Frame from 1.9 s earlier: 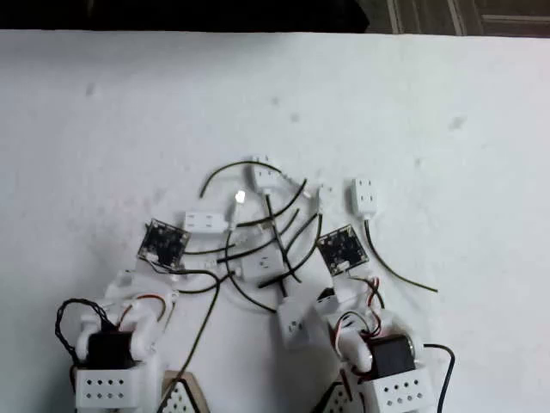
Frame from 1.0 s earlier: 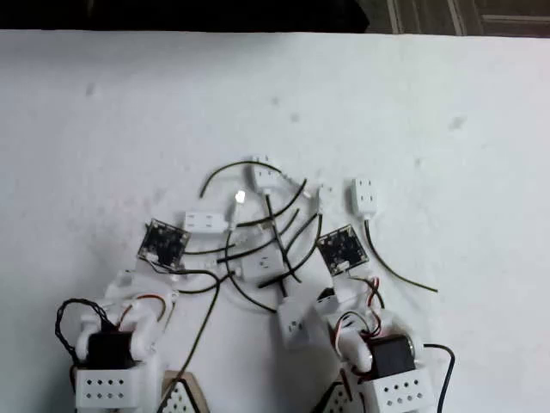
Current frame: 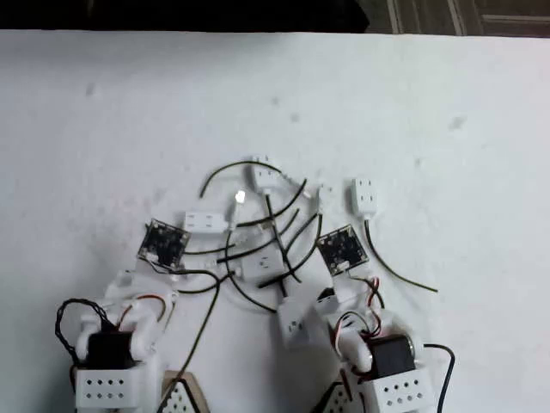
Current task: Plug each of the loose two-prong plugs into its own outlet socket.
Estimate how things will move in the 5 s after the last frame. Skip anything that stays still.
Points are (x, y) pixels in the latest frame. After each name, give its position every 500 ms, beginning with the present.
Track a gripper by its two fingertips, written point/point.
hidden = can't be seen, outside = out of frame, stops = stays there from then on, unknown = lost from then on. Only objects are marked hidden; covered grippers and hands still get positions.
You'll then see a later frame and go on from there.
white outlet socket with black cord: (208, 223) (208, 223) (208, 223) (208, 223) (208, 223) (208, 223) (208, 223) (214, 213) (215, 210) (212, 226) (211, 230)
white plug with black cord: (235, 213) (235, 213) (235, 213) (235, 213) (235, 213) (235, 213) (235, 213) (240, 202) (240, 194) (238, 205) (238, 207)
left gripper: (151, 280)/(158, 282) (105, 254)/(112, 255) (104, 227)/(111, 229) (110, 217)/(122, 225) (135, 206)/(162, 242) (166, 204)/(181, 241) (198, 201)/(200, 240) (208, 202)/(209, 225) (206, 200)/(214, 226) (199, 213)/(210, 243) (187, 202)/(200, 217)

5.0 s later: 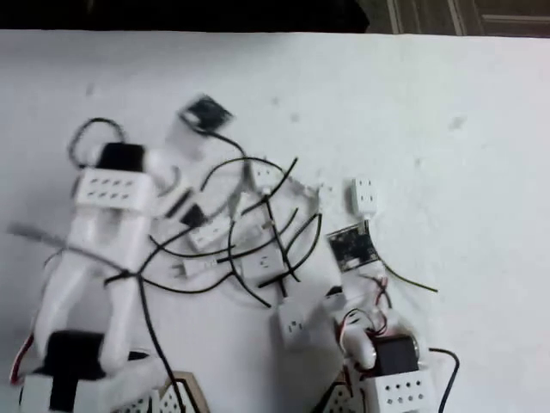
white plug with curved black cord: (296, 183) (296, 183) (296, 183) (296, 183) (295, 183) (295, 173) (300, 152) (306, 131) (309, 165) (286, 221) (254, 255)
left gripper: (187, 202)/(200, 217) (131, 219)/(143, 225) (120, 253)/(129, 256) (124, 263)/(132, 265) (125, 268)/(133, 271) (125, 268)/(133, 271) (125, 267)/(132, 269) (124, 266)/(132, 268) (126, 235)/(136, 237) (147, 195)/(155, 197) (180, 186)/(186, 187)
right gripper: (332, 289)/(339, 286) (347, 274)/(355, 271) (340, 255)/(351, 248) (306, 207)/(322, 196) (285, 183)/(303, 168) (287, 181)/(302, 167) (295, 162)/(308, 151) (302, 143)/(313, 135) (302, 176)/(313, 169) (279, 225)/(290, 219) (243, 256)/(254, 250)

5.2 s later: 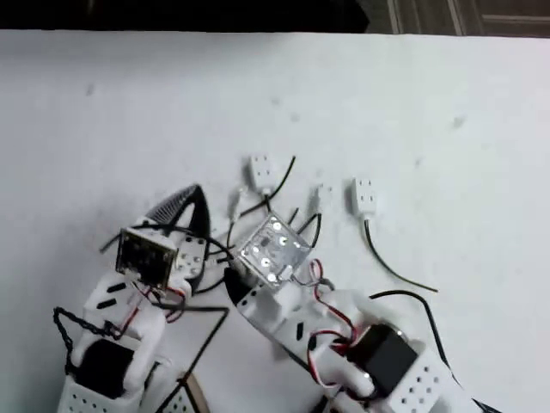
white plug with curved black cord: (242, 268) (241, 267) (250, 248) (222, 234) (207, 226) (205, 226) (204, 227) (201, 226) (197, 222) (187, 224) (190, 221)
left gripper: (193, 184)/(199, 186) (230, 200)/(236, 202) (150, 197)/(161, 198) (80, 235)/(106, 237) (82, 246)/(112, 248) stops
right gripper: (229, 268)/(240, 262) (229, 272)/(241, 263) (227, 241)/(239, 236) (206, 231)/(218, 227) (193, 222)/(208, 219) (192, 223)/(206, 220) (190, 224)/(205, 221) (188, 226)/(203, 222) (187, 230)/(200, 223) (184, 235)/(197, 226) (188, 236)/(206, 220)

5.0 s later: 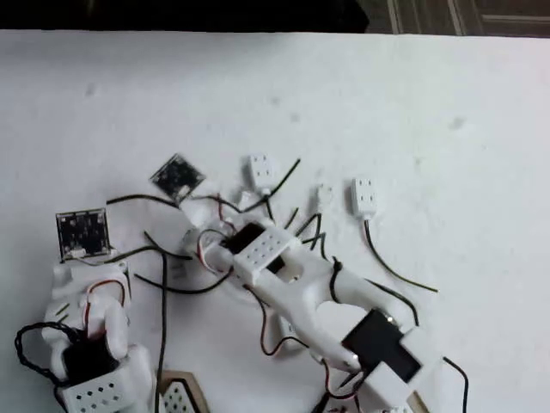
white outlet socket with black cord: (213, 228) hidden hidden hidden (253, 120) (233, 122) (229, 122) (229, 122) (229, 122) (229, 122) hidden
white plug with curved black cord: (190, 221) (202, 129) (245, 62) (241, 43) (229, 119) (209, 120) stops
white plug with black cord: (242, 206) hidden (288, 181) (266, 145) (267, 146) (263, 149) (261, 151) (259, 152) (254, 153) (235, 156) (213, 210)
white outlet socket with black cord: (262, 176) hidden hidden hidden hidden (297, 148) (297, 149) (297, 149) (292, 151) (269, 160) (225, 192)
white plug with black cord: (323, 200) (326, 200) (331, 200) (336, 203) stops
right gripper: (188, 236)/(206, 220) (185, 153)/(204, 145) (226, 61)/(243, 57) (225, 35)/(243, 33) (227, 74)/(249, 72) (258, 100)/(286, 95) (272, 120)/(299, 115) (281, 140)/(305, 134) (283, 156)/(304, 150) (260, 163)/(279, 153) (214, 192)/(232, 180)

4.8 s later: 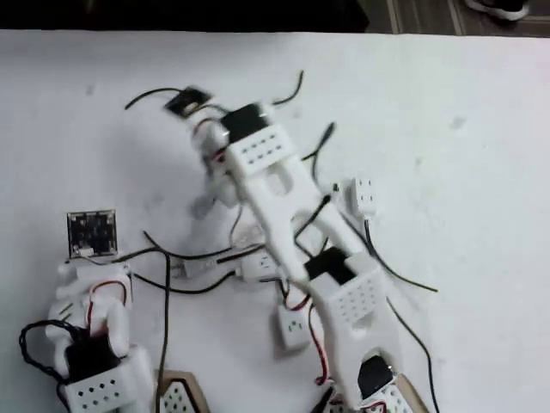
white plug with black cord: (211, 205) (217, 219) (217, 219) (217, 219) (217, 220) (214, 229) stops
white outlet socket with black cord: (227, 188) (223, 197) (219, 212) (222, 215) (229, 198) (232, 143) (229, 133) (222, 158) (220, 184) (220, 198) (218, 199)
right gripper: (216, 189)/(234, 177) (212, 197)/(230, 185) (209, 216)/(228, 203) (212, 220)/(230, 207) (222, 206)/(239, 194) (230, 157)/(249, 147) (220, 156)/(245, 148) (208, 178)/(237, 175) (206, 192)/(235, 190) (200, 198)/(234, 194) (194, 200)/(231, 194)

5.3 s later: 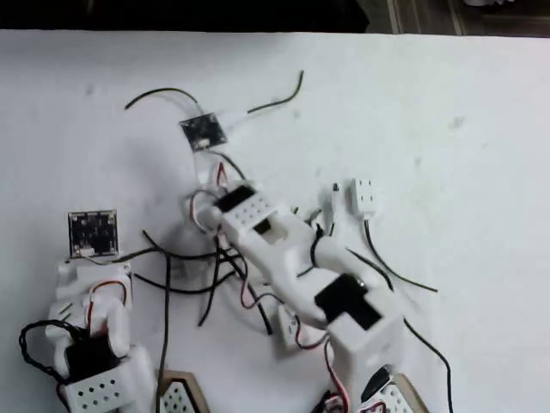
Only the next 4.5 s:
white outlet socket with black cord: (216, 200) (235, 192) (230, 192) (216, 192) (216, 192) (216, 192) (216, 192) (217, 192) (222, 194) (224, 196)
left gripper: (91, 250)/(116, 254) (91, 250)/(116, 254) (91, 250)/(116, 254) (93, 245)/(119, 249) (98, 232)/(127, 238) (115, 218)/(145, 227) (151, 190)/(179, 204) (197, 176)/(219, 191) (211, 184)/(234, 197) (216, 187)/(237, 199)
right gripper: (199, 206)/(229, 198) (223, 194)/(249, 189) (218, 189)/(248, 184) (227, 191)/(260, 186) (289, 205)/(319, 200) (331, 217)/(359, 214) (343, 224)/(370, 222) stops

